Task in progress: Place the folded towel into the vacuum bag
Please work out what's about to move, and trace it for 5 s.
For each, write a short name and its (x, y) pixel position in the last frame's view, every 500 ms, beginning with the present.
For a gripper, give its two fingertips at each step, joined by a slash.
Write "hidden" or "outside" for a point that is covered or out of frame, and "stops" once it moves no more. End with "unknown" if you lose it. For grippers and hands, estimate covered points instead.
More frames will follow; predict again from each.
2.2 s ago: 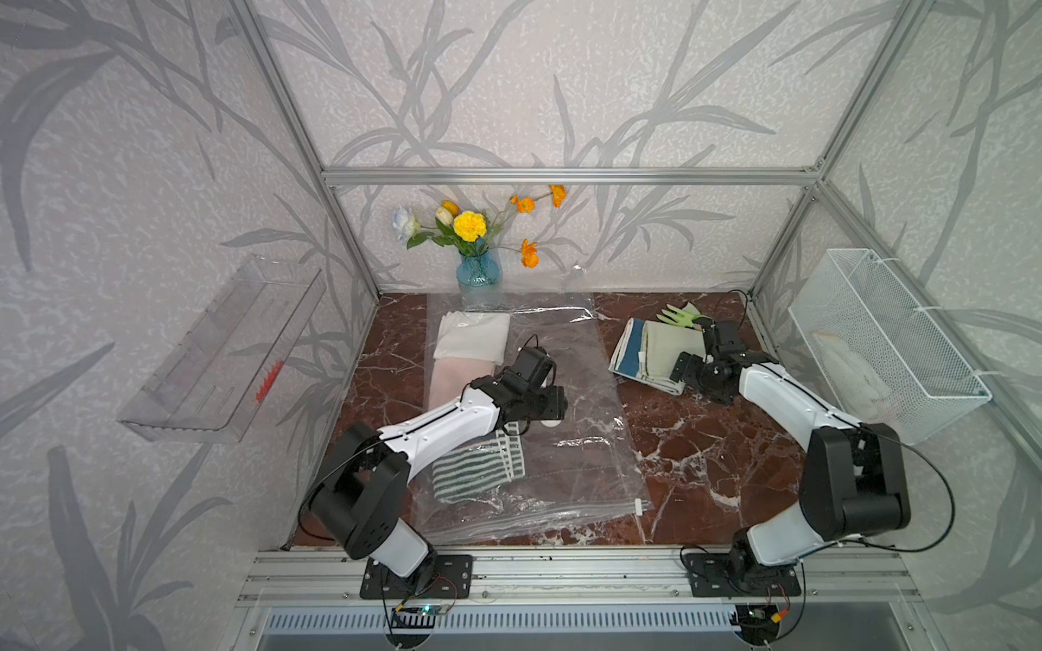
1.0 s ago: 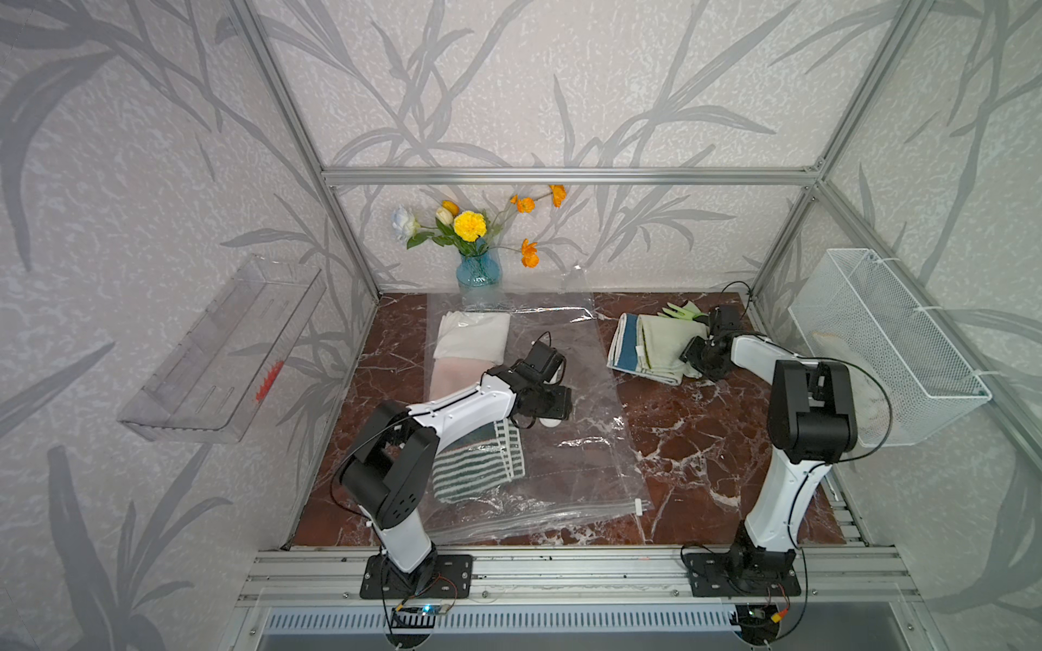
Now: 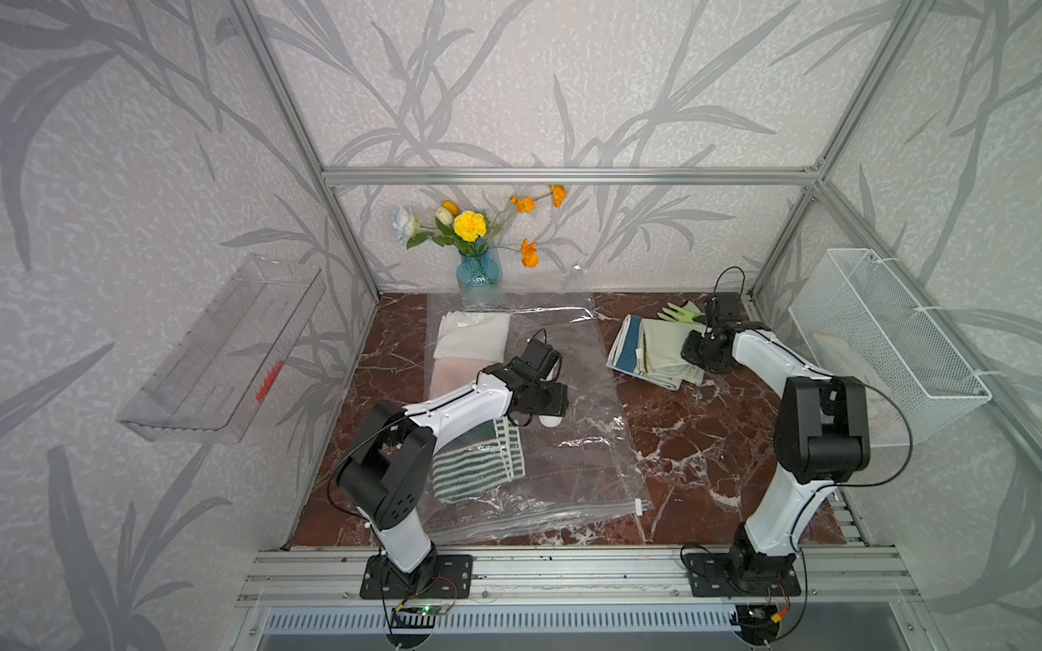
pale green folded towel: (672, 350) (674, 351) (675, 351) (672, 350) (669, 347) (668, 344) (668, 348) (664, 345) (663, 342) (649, 341) (612, 387)
robot's left gripper: (544, 403)/(567, 405) (544, 403)/(567, 405) (544, 404)/(567, 405) (543, 405)/(566, 407) (542, 405)/(565, 407) (542, 405)/(565, 407) (542, 404)/(565, 406) (542, 404)/(565, 406) (541, 403)/(565, 405) (534, 396)/(557, 396) (512, 380)/(535, 376)
robot's right gripper: (690, 357)/(693, 359) (683, 366)/(703, 379) (696, 364)/(714, 378) (689, 369)/(699, 377) (693, 365)/(696, 367) (685, 326)/(688, 327) (682, 363)/(695, 368) (674, 362)/(690, 370) (682, 361)/(685, 362) (639, 311)/(643, 311) (607, 405)/(615, 408)

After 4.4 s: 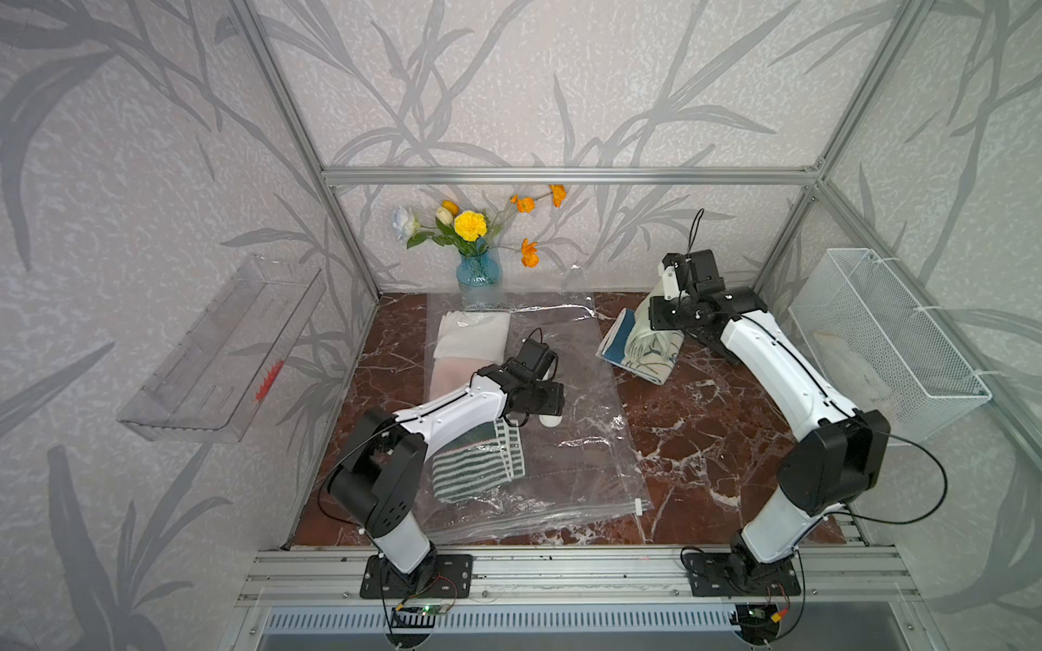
pale green folded towel: (656, 332) (619, 378) (599, 406) (601, 407) (600, 406) (593, 409) (586, 411) (585, 402) (586, 390) (606, 378) (639, 383)
robot's left gripper: (538, 401)/(562, 402) (507, 378)/(530, 374) (552, 396)/(575, 394) (577, 401)/(595, 398) (586, 398)/(600, 395) (571, 407)/(582, 403) (571, 406)/(581, 402) (532, 403)/(543, 399) (513, 408)/(532, 406) (550, 428)/(575, 442) (558, 488)/(580, 526)
robot's right gripper: (653, 314)/(656, 314) (608, 378)/(611, 379) (627, 391)/(647, 400) (614, 408)/(629, 416) (616, 403)/(622, 403) (607, 398)/(612, 396) (581, 400)/(591, 397) (568, 424)/(596, 413) (588, 404)/(594, 400) (599, 382)/(605, 379) (641, 401)/(647, 401)

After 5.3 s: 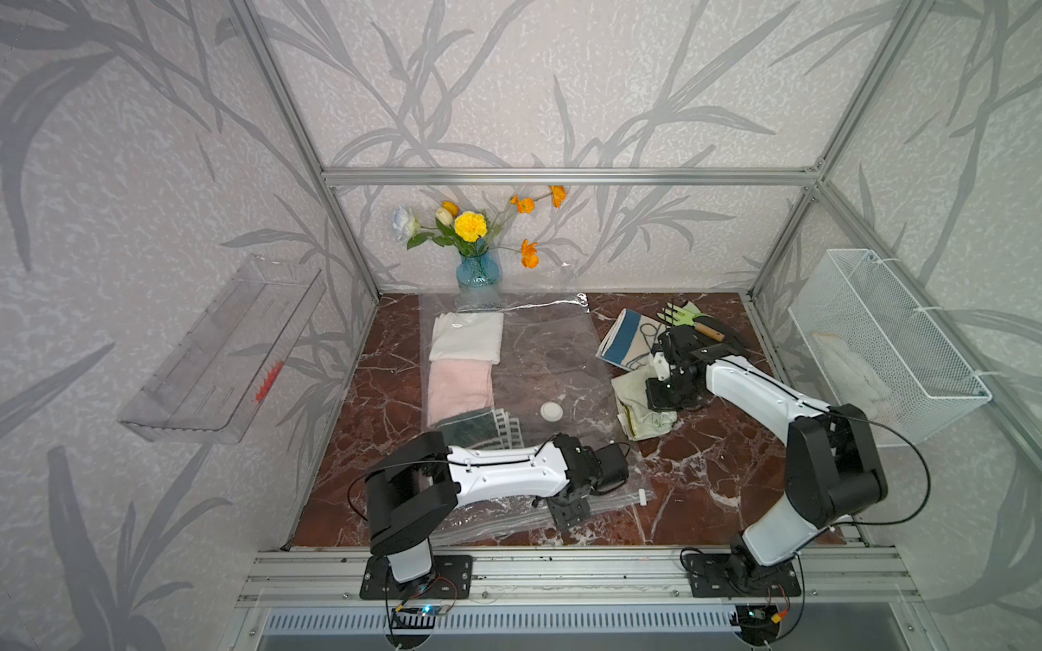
pale green folded towel: (643, 402) (638, 404) (642, 403) (645, 402) (631, 456) (605, 482) (598, 465) (618, 459) (616, 453) (616, 452) (615, 438)
clear plastic vacuum bag: (521, 412) (521, 410) (520, 409) (519, 407) (525, 393) stops
green and white striped towel: (480, 454) (480, 454) (480, 454) (480, 454) (510, 454) (516, 455) (518, 454) (530, 451) stops
robot's left gripper: (551, 480)/(566, 516) (555, 474)/(559, 481) (559, 474)/(562, 478) (559, 458)/(560, 459) (585, 410)/(586, 410) (594, 407)/(595, 408) (603, 391)/(604, 392) (600, 409)/(601, 409) (601, 409)/(602, 409) (604, 412)/(604, 413) (610, 418)/(611, 418)
robot's right gripper: (648, 406)/(655, 406) (636, 410)/(659, 403) (613, 430)/(643, 420) (643, 415)/(649, 413) (636, 471)/(643, 468) (597, 514)/(602, 508) (598, 483)/(603, 478) (620, 481)/(626, 478) (603, 464)/(626, 455) (629, 490)/(657, 492) (631, 448)/(635, 450)

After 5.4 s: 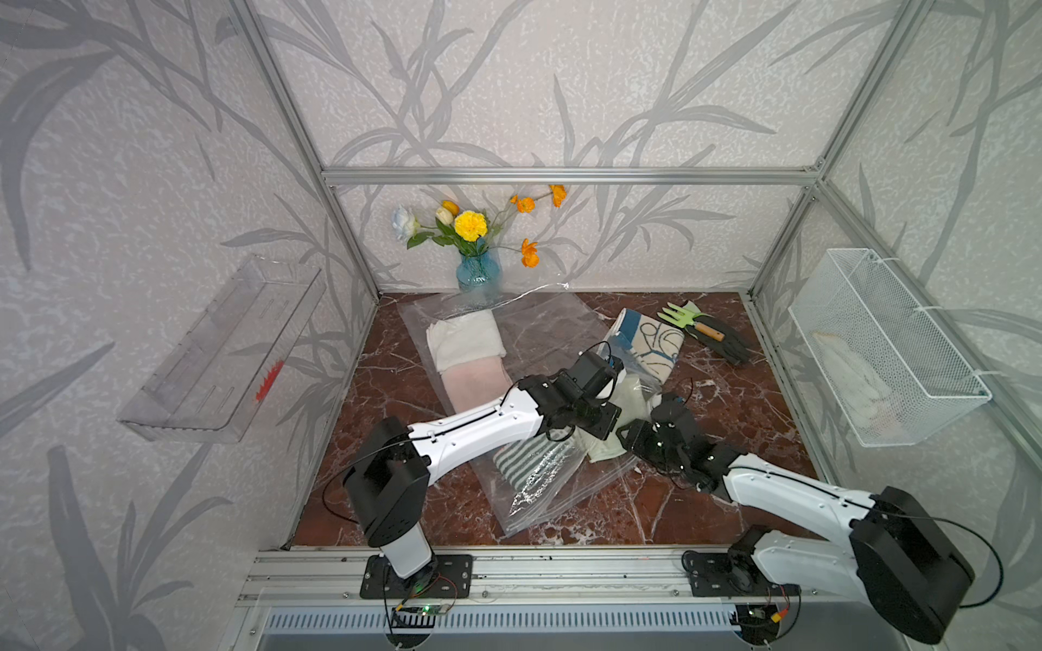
pale green folded towel: (612, 418) (604, 405) (604, 402) (604, 399) (587, 385) (570, 371) (574, 374) (577, 374) (573, 381) (566, 392) (563, 399)
clear plastic vacuum bag: (527, 392) (523, 392) (523, 392) (523, 392) (518, 391) (513, 391) (518, 392) (519, 393) (515, 397) (511, 402) (510, 404)
green and white striped towel: (531, 451) (531, 448) (531, 448) (531, 448) (531, 443) (531, 439) (530, 439) (528, 442) (513, 448) (497, 453) (492, 453)
robot's left gripper: (612, 420)/(612, 421) (615, 418)/(615, 418) (617, 417)/(618, 418) (618, 417)/(619, 417) (618, 411)/(619, 411) (609, 412)/(613, 414) (594, 391)/(612, 398) (580, 378)/(598, 380) (554, 419)/(571, 418) (523, 432)/(540, 429) (560, 382)/(576, 380)
robot's right gripper: (617, 432)/(631, 441) (606, 415)/(613, 417) (602, 431)/(620, 441) (600, 417)/(604, 420) (591, 404)/(593, 405) (576, 393)/(583, 397) (605, 431)/(624, 441) (656, 393)/(681, 400) (568, 355)/(584, 354) (586, 403)/(603, 403) (619, 430)/(634, 431)

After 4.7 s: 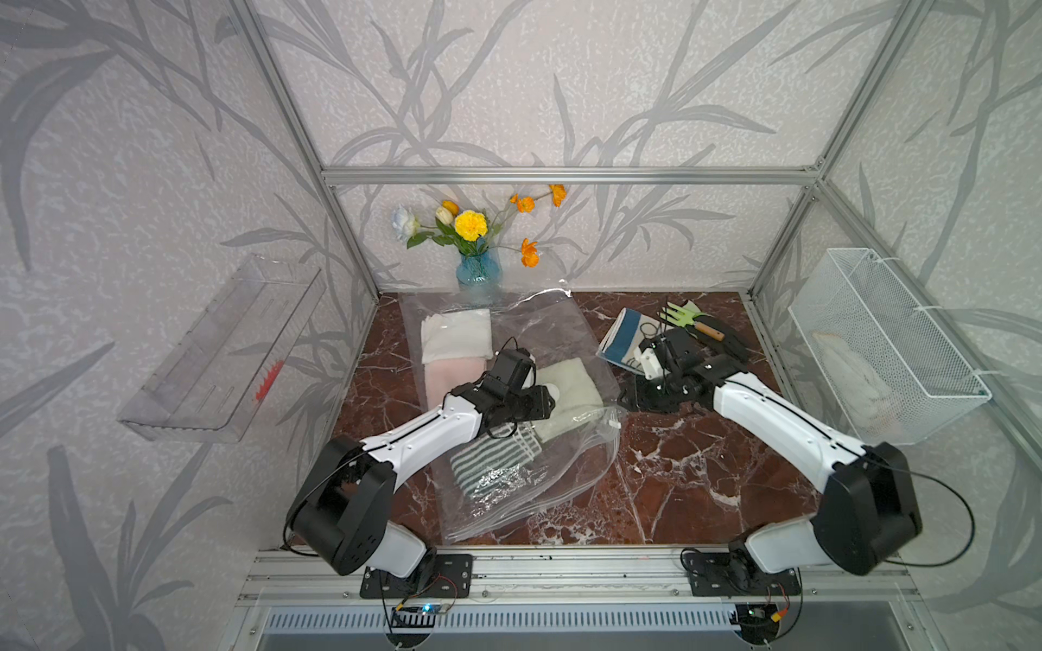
blue and cream patterned towel: (643, 345) (643, 345) (643, 345) (643, 345) (643, 345) (641, 345) (639, 345) (637, 345) (637, 344) (603, 340) (564, 347)
robot's left gripper: (537, 407)/(554, 405) (563, 381)/(579, 380) (562, 389)/(578, 387) (554, 401)/(570, 398) (531, 424)/(547, 421) (543, 399)/(559, 397) (542, 402)/(559, 400) (541, 403)/(557, 401) (539, 401)/(556, 400) (530, 396)/(547, 393) (483, 372)/(501, 366)
robot's right gripper: (617, 403)/(635, 405) (614, 430)/(626, 432) (639, 448)/(641, 449) (643, 425)/(662, 431) (604, 393)/(623, 398) (649, 346)/(675, 359) (646, 360)/(671, 374) (654, 360)/(666, 367) (655, 356)/(662, 361) (619, 315)/(622, 315) (592, 362)/(595, 363)

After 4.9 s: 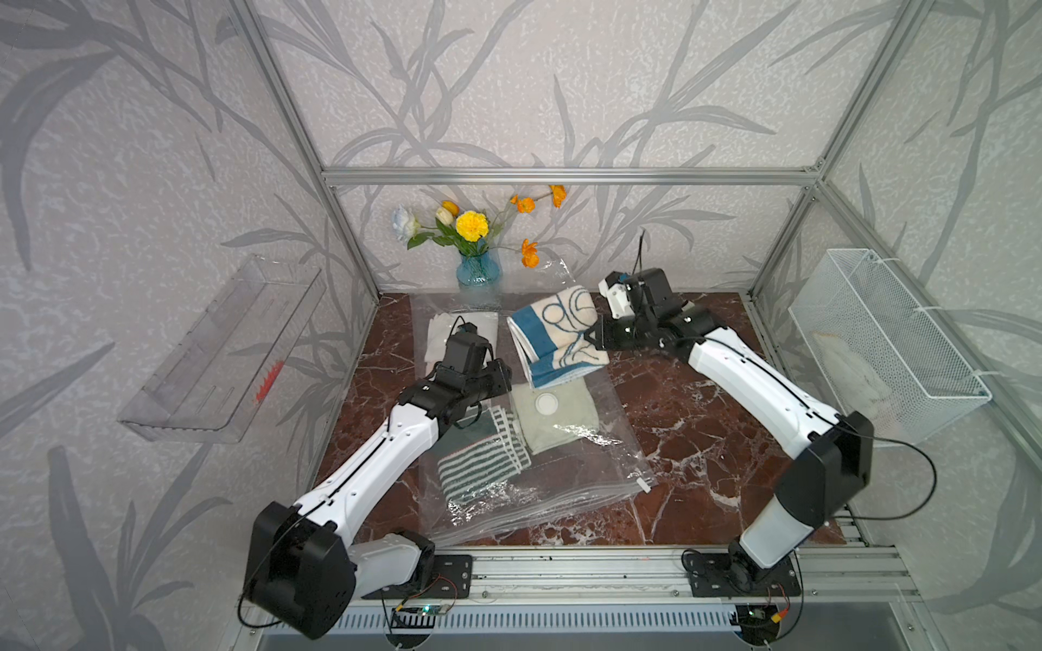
blue and cream patterned towel: (558, 335) (584, 392) (589, 405) (588, 398) (576, 402) (569, 404) (568, 407) (585, 397) (611, 394) (640, 408) (653, 420)
robot's left gripper: (492, 377)/(510, 371) (528, 394)/(546, 391) (578, 384)/(591, 383) (580, 399)/(591, 398) (543, 401)/(553, 399) (538, 416)/(547, 413) (508, 403)/(518, 400) (507, 414)/(517, 411) (531, 420)/(549, 421) (568, 457)/(596, 482) (559, 466)/(574, 489)
robot's right gripper: (586, 335)/(589, 336) (596, 417)/(616, 424) (608, 414)/(617, 422) (601, 390)/(608, 390) (592, 391)/(596, 390) (550, 402)/(569, 398) (544, 414)/(570, 400) (571, 391)/(577, 388) (607, 385)/(613, 383) (646, 396)/(652, 396) (653, 409)/(659, 410)

